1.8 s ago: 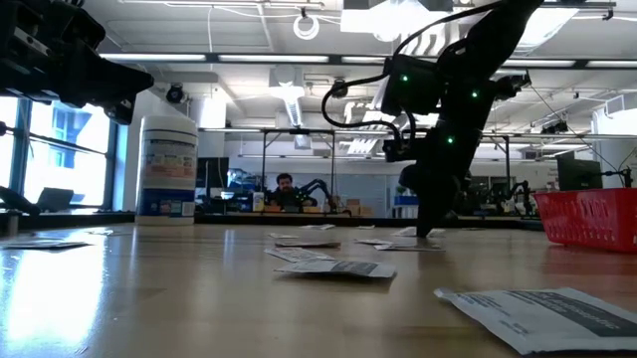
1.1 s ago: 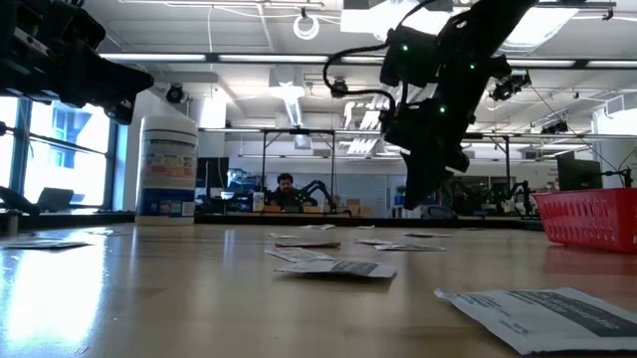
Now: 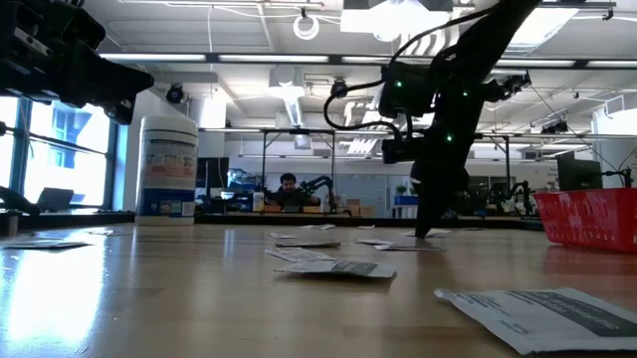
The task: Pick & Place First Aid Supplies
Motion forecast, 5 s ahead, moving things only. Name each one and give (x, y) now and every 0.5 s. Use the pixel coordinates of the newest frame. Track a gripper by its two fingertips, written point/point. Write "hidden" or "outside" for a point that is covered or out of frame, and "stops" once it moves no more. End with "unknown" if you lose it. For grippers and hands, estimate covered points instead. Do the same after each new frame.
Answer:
white first aid packet: (426, 234) (427, 234) (450, 206) (536, 167) hidden hidden hidden hidden hidden hidden hidden
robot's right gripper: (423, 245)/(424, 242) (433, 246)/(433, 245) (433, 227)/(433, 227) (521, 145)/(521, 145) (617, 187)/(617, 187) (605, 187)/(604, 188) (440, 111)/(449, 113) (438, 192)/(442, 192) (447, 211)/(452, 212) (459, 214)/(460, 214) (473, 227)/(474, 227)

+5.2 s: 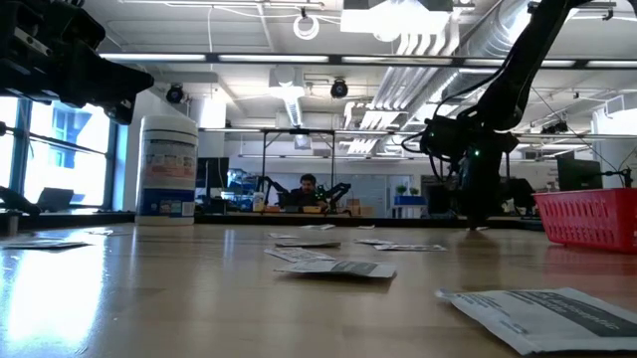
small white sachet: (477, 229) (458, 229) (427, 232) (416, 235) (416, 235) (416, 235) (416, 235) (417, 233) (420, 227) (423, 221) (416, 191)
robot's right gripper: (473, 228)/(473, 228) (455, 236)/(455, 236) (421, 244)/(421, 244) (411, 213)/(416, 214) (417, 220)/(429, 224) (419, 238)/(431, 241) (421, 240)/(433, 243) (428, 244)/(434, 245) (430, 242)/(431, 242) (436, 216)/(436, 216) (433, 188)/(433, 188)

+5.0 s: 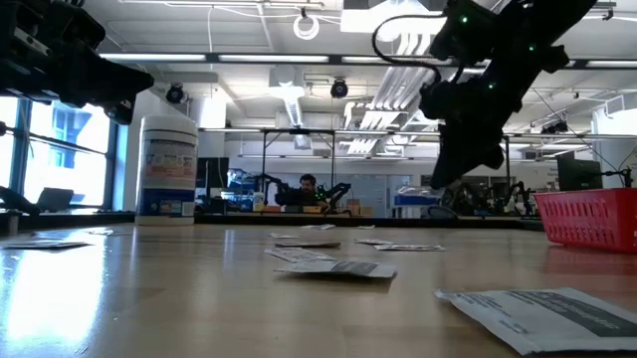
small white sachet: (416, 191) (483, 135) hidden hidden hidden hidden hidden hidden hidden hidden hidden
robot's right gripper: (433, 188)/(433, 188) (475, 135)/(475, 135) outside outside outside outside (501, 103)/(498, 109) (373, 214)/(371, 213) (344, 221)/(339, 222) (358, 241)/(353, 241) (357, 244)/(352, 243)

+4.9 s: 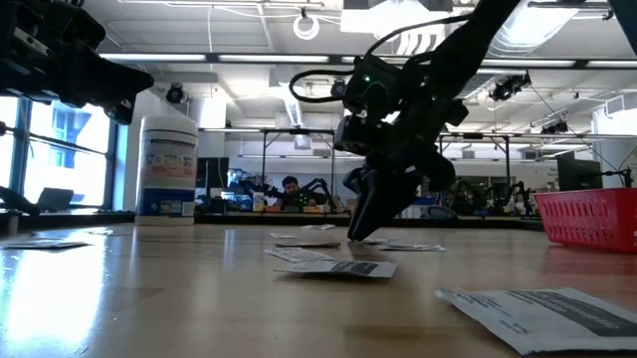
small white sachet: (373, 242) (372, 241) (356, 241) (354, 192) (352, 143) (431, 84) (538, 63) hidden hidden hidden hidden
robot's right gripper: (357, 243)/(352, 242) (353, 245)/(348, 243) (358, 272)/(353, 268) (347, 265)/(347, 265) (332, 171)/(332, 171) (395, 90)/(395, 90) outside outside outside outside (424, 153)/(418, 155)

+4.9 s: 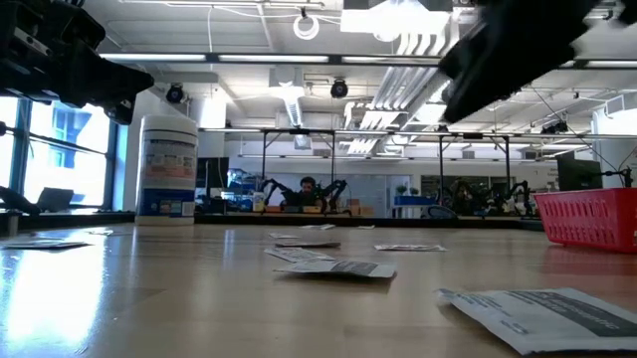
flat printed white packet: (410, 248) (410, 248) (408, 248) (402, 248) (404, 231) (411, 210) hidden hidden hidden hidden hidden
robot's right gripper: (456, 119)/(447, 123) (374, 228)/(370, 226) (381, 245)/(376, 243) (383, 262)/(379, 259) (383, 256)/(383, 256) (371, 185)/(371, 185) (490, 92)/(490, 92) outside outside outside outside

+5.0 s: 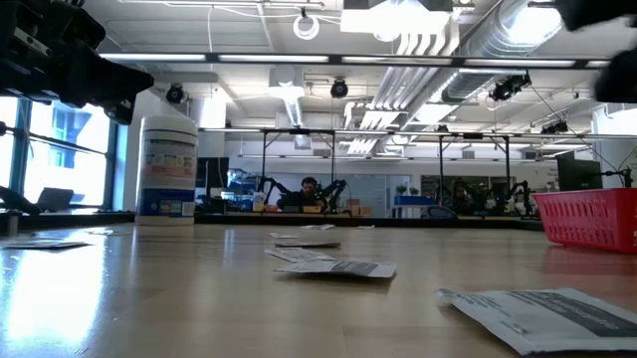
white antiseptic packet with dark label: (549, 317) (549, 317) (547, 313) (537, 295) (532, 285) (551, 224) (569, 163) (594, 157) (612, 197) hidden hidden
robot's right gripper: outside (491, 120)/(459, 143) (446, 237)/(399, 243) (445, 296)/(406, 279) (476, 319)/(453, 308) (451, 275)/(451, 275) (500, 131)/(499, 131) (582, 130)/(582, 130) (612, 202)/(611, 201) (464, 75)/(460, 83) (330, 140)/(324, 146)

